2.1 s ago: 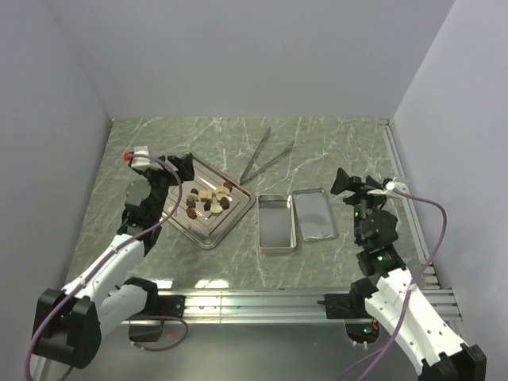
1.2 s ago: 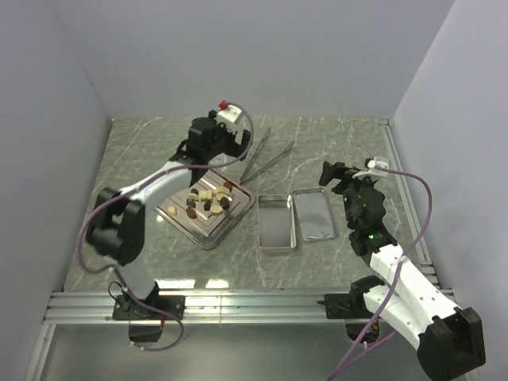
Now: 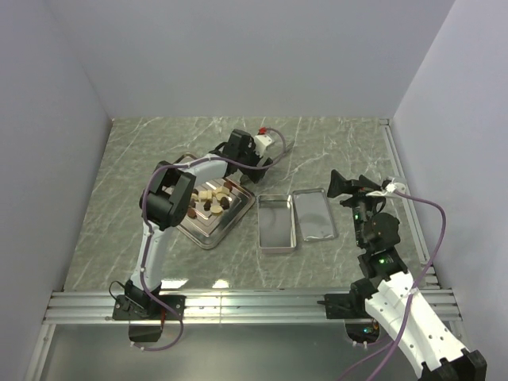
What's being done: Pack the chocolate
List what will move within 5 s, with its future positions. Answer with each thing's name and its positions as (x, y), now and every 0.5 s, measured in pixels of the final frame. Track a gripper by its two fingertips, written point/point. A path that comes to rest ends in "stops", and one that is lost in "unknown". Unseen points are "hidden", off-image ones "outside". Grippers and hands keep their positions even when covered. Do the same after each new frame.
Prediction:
metal tongs: (263, 158) (262, 158) (257, 157) (248, 150) hidden (212, 198) (212, 200) (214, 204) (217, 208) stops
robot's left gripper: (248, 161)/(263, 176) (251, 159)/(266, 174) (255, 163)/(260, 167) (242, 155)/(249, 160) (215, 170)/(225, 173) (200, 197)/(211, 198) (200, 217)/(211, 218) (201, 219)/(212, 220) (204, 222)/(215, 223) (209, 223)/(219, 224) (211, 221)/(217, 222)

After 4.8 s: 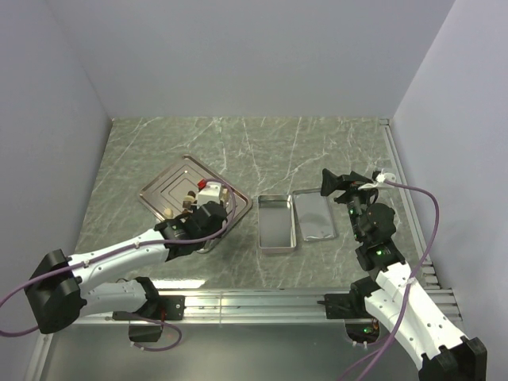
metal tongs: (219, 208) (220, 207) (230, 205) (245, 213) (251, 217) (239, 207) (221, 200) (214, 202) (215, 202) hidden hidden
white rectangular chocolate: (225, 192) (225, 191) (243, 187) (264, 195) (272, 208) (273, 214) stops
robot's left gripper: (210, 221)/(219, 223) (210, 221)/(215, 221) (218, 213)/(224, 215) (239, 226)/(244, 228) (239, 229)/(248, 235) (231, 219)/(239, 223) (207, 208)/(216, 209) (199, 214)/(209, 215) (198, 215)/(209, 217) (200, 216)/(211, 218) (203, 218)/(210, 219)

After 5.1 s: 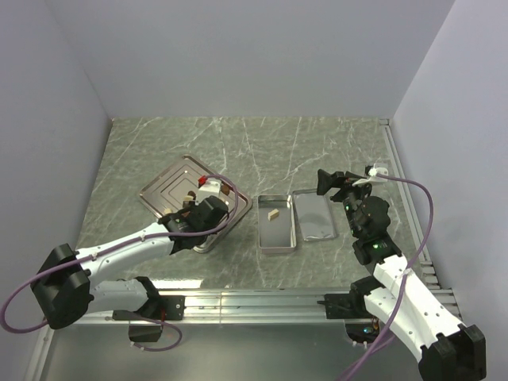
metal tongs: hidden (217, 200) (240, 206) (257, 219) (254, 217) (236, 208) (220, 206) hidden hidden hidden hidden
white square chocolate: hidden hidden (260, 184) (277, 204) (287, 221) stops
robot's left gripper: (203, 219)/(210, 219) (205, 214)/(212, 215) (231, 216)/(236, 219) (243, 229)/(249, 233) (241, 227)/(249, 232) (222, 217)/(231, 220) (206, 219)/(215, 221) (207, 224)/(217, 226) (208, 227)/(218, 229) (209, 230)/(218, 231) (208, 232)/(218, 233)

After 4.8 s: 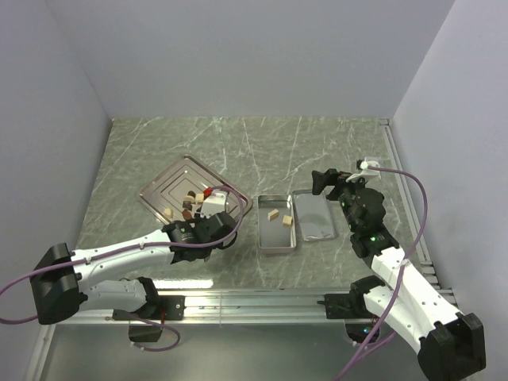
metal tongs: hidden hidden (222, 212) (227, 213) (232, 216) hidden (237, 215) (241, 209) (251, 212) (256, 216) (236, 208)
dark round chocolate: hidden hidden (237, 209) (237, 209) (238, 209) hidden hidden (261, 187) (269, 195) (285, 208) (281, 208)
robot's left gripper: (208, 231)/(218, 233) (209, 233)/(217, 235) (210, 230)/(215, 231) (213, 223)/(221, 225) (215, 227)/(226, 230) (217, 230)/(229, 233) (219, 230)/(226, 232) (226, 214)/(233, 217) (242, 224)/(247, 228) (241, 225)/(249, 231) (232, 218)/(240, 222)

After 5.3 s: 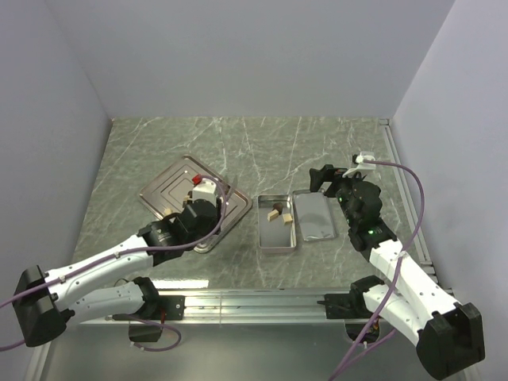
metal tongs: (221, 202) (214, 202) (216, 203) (216, 203) (216, 203) (220, 202) (244, 209) (255, 217) (242, 212) (227, 205) (215, 200)
white round chocolate: hidden (219, 200) hidden hidden hidden (231, 187) (261, 194) (274, 204) (275, 210) (275, 215) (275, 219)
robot's left gripper: (210, 213)/(220, 215) (198, 217)/(210, 218) (200, 220)/(212, 222) (203, 220)/(214, 222) (205, 221)/(213, 222) (209, 216)/(216, 217) (231, 221)/(237, 224) (238, 228)/(246, 233) (236, 225)/(243, 230) (217, 211)/(225, 214) (204, 213)/(214, 214)

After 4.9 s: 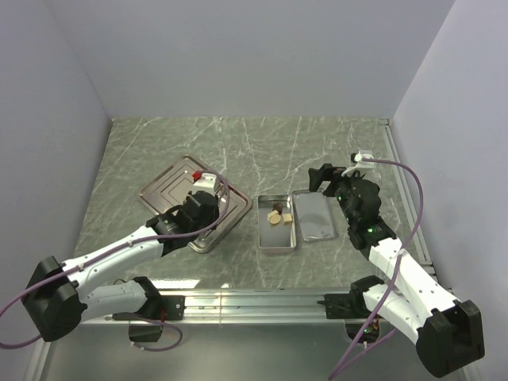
metal tongs: (215, 200) (214, 200) (214, 201) (214, 201) (214, 202) (215, 202) (220, 203) (233, 207) (246, 212) (255, 226) (254, 223)
brown oval chocolate: (225, 189) (225, 189) (224, 188) (223, 188) (222, 187) (224, 188) (231, 190) (248, 191) (264, 197) (272, 229) (271, 230)
robot's left gripper: (205, 213)/(215, 214) (202, 213)/(214, 214) (203, 213)/(215, 215) (205, 212)/(215, 214) (205, 212)/(215, 214) (204, 213)/(215, 215) (208, 215)/(214, 216) (213, 213)/(219, 215) (235, 226)/(240, 229) (239, 236)/(246, 243) (233, 227)/(240, 231)

